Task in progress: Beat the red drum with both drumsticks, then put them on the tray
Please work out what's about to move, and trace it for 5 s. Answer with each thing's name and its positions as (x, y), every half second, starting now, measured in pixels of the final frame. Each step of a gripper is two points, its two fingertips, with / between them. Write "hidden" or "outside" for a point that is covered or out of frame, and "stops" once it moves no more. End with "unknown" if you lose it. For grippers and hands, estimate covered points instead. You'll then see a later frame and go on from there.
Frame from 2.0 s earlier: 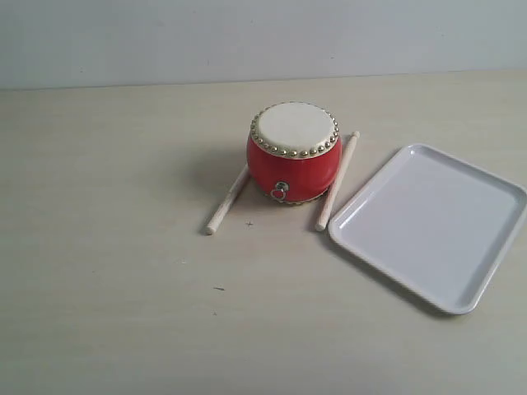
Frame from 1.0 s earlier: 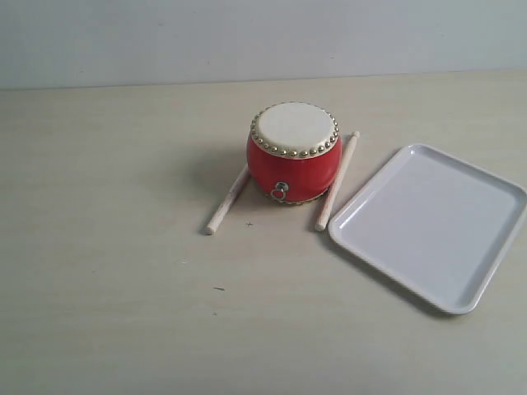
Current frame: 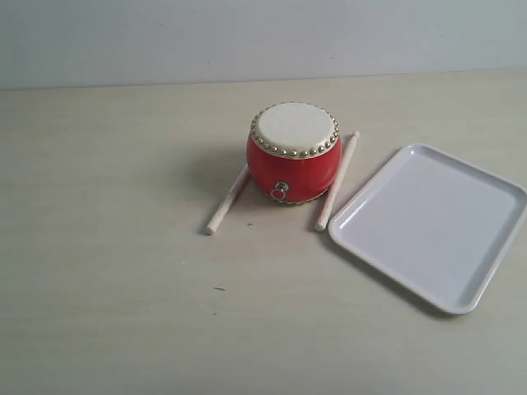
robot's left gripper: outside outside outside outside outside outside outside (29, 50)/(55, 43) (61, 62)/(97, 68) (131, 145)/(171, 154) (172, 183)/(215, 193)

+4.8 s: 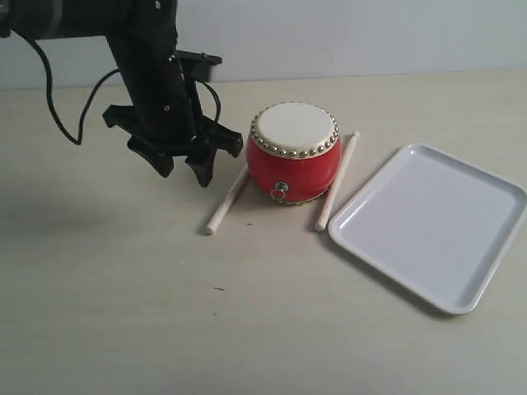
wooden drumstick: (239, 184) (239, 184) (239, 184) (239, 184) (239, 184) (237, 184) (232, 181) (203, 158) (154, 96) (132, 103) (118, 107)
robot's left gripper: (166, 172)/(206, 183) (183, 188)/(225, 196) (195, 194)/(235, 205) (195, 207)/(234, 219) (200, 204)/(238, 216) (207, 207)/(231, 215) (209, 210)/(221, 214) (179, 185)/(191, 188) (136, 140)/(150, 141) (112, 158)/(126, 160) (99, 167)/(113, 168)

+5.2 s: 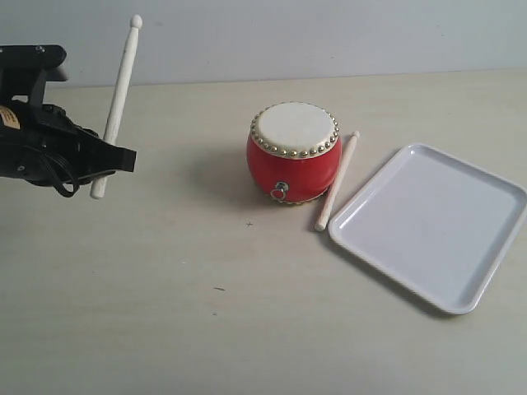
wooden drumstick: (116, 107) (117, 102) (118, 100) (118, 92) (117, 80) (116, 73) (115, 70) stops
robot's left gripper: (99, 163)/(114, 165) (100, 158)/(115, 159) (101, 157)/(115, 160) (102, 151)/(116, 153) (104, 137)/(119, 139) (105, 131)/(120, 132) stops
robot's right gripper: outside outside outside (481, 17)/(481, 17) (346, 179)/(357, 182) (318, 199)/(340, 206) (314, 203)/(335, 211) (316, 197)/(336, 205) (306, 198)/(331, 207) (309, 206)/(336, 214) (308, 207)/(335, 215)

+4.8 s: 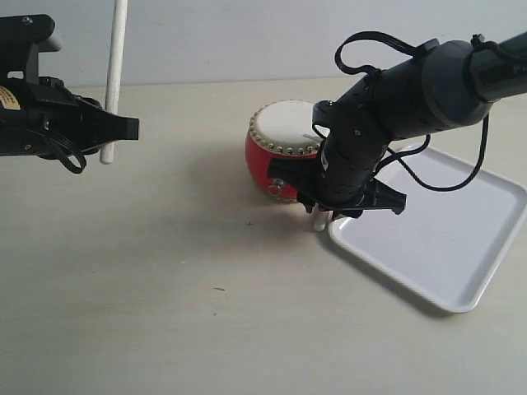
wooden drumstick: (114, 67) (114, 67) (114, 67) (114, 66) (114, 66) (114, 67) (116, 95) (109, 111) (119, 139) (124, 158) (135, 148)
wooden drumstick: (337, 181) (337, 181) (337, 181) (338, 182) (339, 182) (350, 156) (359, 94) (347, 74) (356, 129) (396, 149) (371, 138)
robot's left gripper: (105, 127)/(120, 128) (105, 127)/(120, 128) (105, 126)/(120, 127) (105, 125)/(120, 126) (106, 125)/(120, 126) (105, 125)/(120, 126) (102, 150)/(117, 151) (87, 165)/(102, 168) (93, 196)/(107, 201) (87, 205)/(101, 211) (99, 193)/(112, 199)
robot's right gripper: (309, 208)/(336, 216) (307, 206)/(333, 215) (308, 211)/(334, 220) (317, 217)/(335, 223) (320, 218)/(333, 222) (332, 198)/(346, 202) (358, 137)/(373, 139) (369, 115)/(385, 112) (401, 199)/(417, 191) (446, 201)/(460, 192) (419, 186)/(433, 178)

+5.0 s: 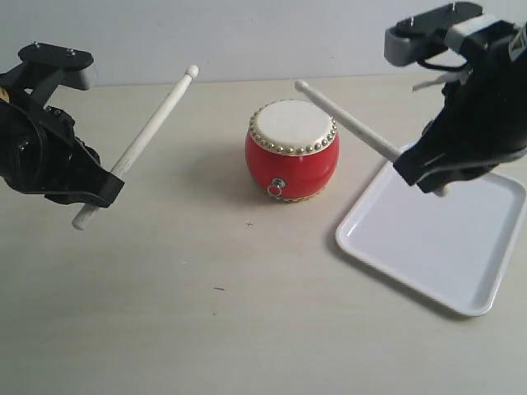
wooden drumstick: (135, 148) (136, 146) (188, 122) (197, 107) (196, 94) (180, 91) (195, 124) (214, 172) (197, 131) (190, 118) (211, 179)
wooden drumstick: (371, 138) (365, 136) (418, 96) (417, 100) (402, 115) (381, 124) (393, 78) (403, 72) (391, 112) (396, 118) (439, 57)
robot's left gripper: (99, 193)/(112, 199) (100, 192)/(113, 198) (151, 151)/(163, 158) (175, 177)/(185, 186) (168, 166)/(178, 174) (132, 143)/(143, 149) (168, 175)/(179, 182) (177, 190)/(187, 197) (141, 148)/(153, 157) (156, 181)/(167, 189) (175, 222)/(185, 230)
robot's right gripper: (419, 186)/(433, 178) (411, 179)/(424, 172) (487, 131)/(503, 124) (470, 149)/(485, 142) (452, 155)/(466, 149) (408, 222)/(420, 216) (452, 137)/(467, 129) (453, 137)/(468, 129) (406, 217)/(418, 212) (451, 146)/(464, 139) (487, 120)/(502, 112)

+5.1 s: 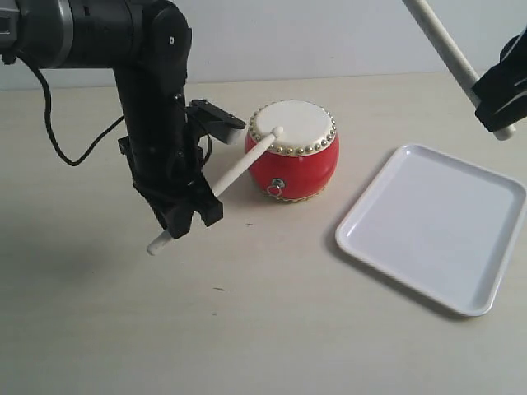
wooden drumstick: (215, 191) (215, 161) (215, 131) (218, 162) (207, 156) (199, 98) (207, 181) (200, 110) (158, 73) (136, 82) (133, 83)
wooden drumstick: (447, 44) (424, 58) (402, 72) (419, 61) (403, 72) (362, 192) (408, 66) (438, 82) (484, 171) (489, 215) (489, 219)
robot's left gripper: (172, 227)/(181, 235) (166, 151)/(177, 161) (158, 133)/(169, 143) (173, 202)/(182, 211) (162, 195)/(171, 205) (152, 149)/(163, 159) (165, 219)/(174, 228) (161, 172)/(172, 181) (142, 128)/(156, 136) (115, 170)/(129, 179) (118, 164)/(133, 173)
robot's right gripper: (485, 121)/(500, 113) (418, 188)/(431, 182) (401, 217)/(413, 212) (451, 136)/(465, 129) (436, 149)/(449, 143) (398, 253)/(409, 248) (426, 125)/(439, 119) (454, 152)/(468, 147) (461, 241)/(477, 247) (457, 276)/(471, 284) (455, 276)/(469, 284)

